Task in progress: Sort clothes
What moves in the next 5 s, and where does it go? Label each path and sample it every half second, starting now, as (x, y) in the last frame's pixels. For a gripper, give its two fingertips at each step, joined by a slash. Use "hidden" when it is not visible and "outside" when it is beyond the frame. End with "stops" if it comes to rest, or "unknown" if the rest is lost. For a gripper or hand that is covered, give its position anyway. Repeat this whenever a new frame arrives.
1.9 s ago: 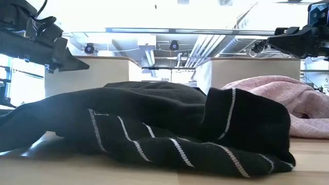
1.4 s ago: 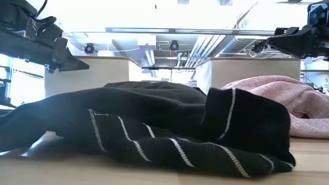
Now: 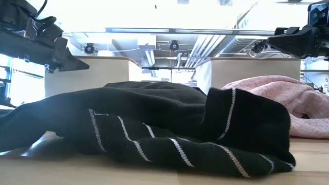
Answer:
black sock with white stripes: (203, 138) (203, 138) (203, 138) (203, 138) (203, 138) (203, 138) (203, 138) (203, 138) (203, 138) (203, 138) (210, 141)
robot's left gripper: (89, 67)/(89, 67) (89, 67)/(89, 67) (89, 67)/(89, 67) (89, 67)/(89, 67) (89, 67)/(89, 67) (91, 63)/(91, 63) (96, 35)/(96, 35) (99, 51)/(99, 51) (127, 42)/(125, 39) (146, 76)/(149, 65) (138, 113)/(142, 104)

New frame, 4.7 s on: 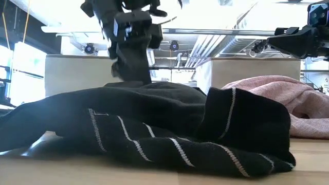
black garment: (105, 113) (105, 112) (135, 86) (179, 44) (192, 15) (169, 10) (128, 15) (121, 30) (114, 45) hidden hidden
black sock with white stripes: (203, 138) (211, 141) (222, 138) (234, 134) stops
robot's left gripper: (142, 96)/(148, 86) (141, 112)/(142, 106) (152, 48)/(152, 46) outside outside outside outside outside (115, 23)/(116, 23) (113, 63)/(114, 64) (106, 78)/(109, 79)

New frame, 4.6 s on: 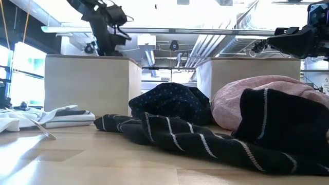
robot's left gripper: (111, 68)/(112, 69) (104, 78)/(108, 79) (102, 56)/(108, 56) (115, 68)/(119, 66) (100, 97)/(104, 97) (102, 87)/(105, 87) (106, 58)/(109, 57) (121, 37)/(124, 34) (147, 16)/(148, 11) (171, 8)/(172, 2) (181, 37)/(186, 26)

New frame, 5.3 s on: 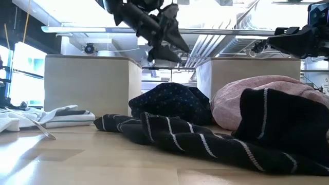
navy dotted garment: (172, 104) (172, 104) (172, 105) (172, 108) (172, 108) (172, 108) (173, 104) (177, 93) (181, 79) (186, 67) (183, 62)
robot's left gripper: (181, 62)/(188, 52) (182, 78)/(189, 71) (178, 105)/(185, 103) (176, 117)/(181, 118) (177, 118)/(179, 119) (178, 119)/(178, 119) (181, 99)/(181, 99) (184, 69)/(184, 69) (188, 39)/(188, 39) (186, 19)/(186, 19) outside

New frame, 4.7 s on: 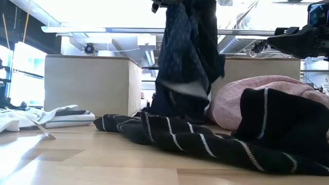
navy dotted garment: (187, 63) (180, 62) (173, 54) (163, 44) (150, 34) (138, 34) (126, 39) (111, 40) (102, 45) (98, 55) (102, 69)
robot's left gripper: (185, 6)/(185, 6) outside outside outside outside outside outside outside (92, 7)/(92, 7) (97, 42)/(97, 42) (104, 70)/(104, 70)

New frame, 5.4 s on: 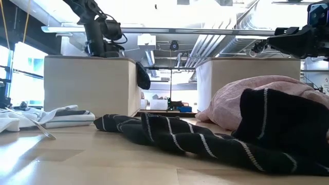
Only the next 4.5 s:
navy dotted garment: (108, 75) (107, 76) (106, 76) (106, 76) (106, 76) (109, 66) (115, 45) hidden hidden hidden
robot's left gripper: (103, 81)/(104, 81) (97, 94)/(103, 93) (89, 82)/(97, 81) (117, 54)/(121, 50) (128, 65)/(130, 66) (135, 59)/(135, 59) (116, 27)/(116, 27) (102, 71)/(102, 71) (103, 102)/(103, 102) (101, 83)/(106, 82)

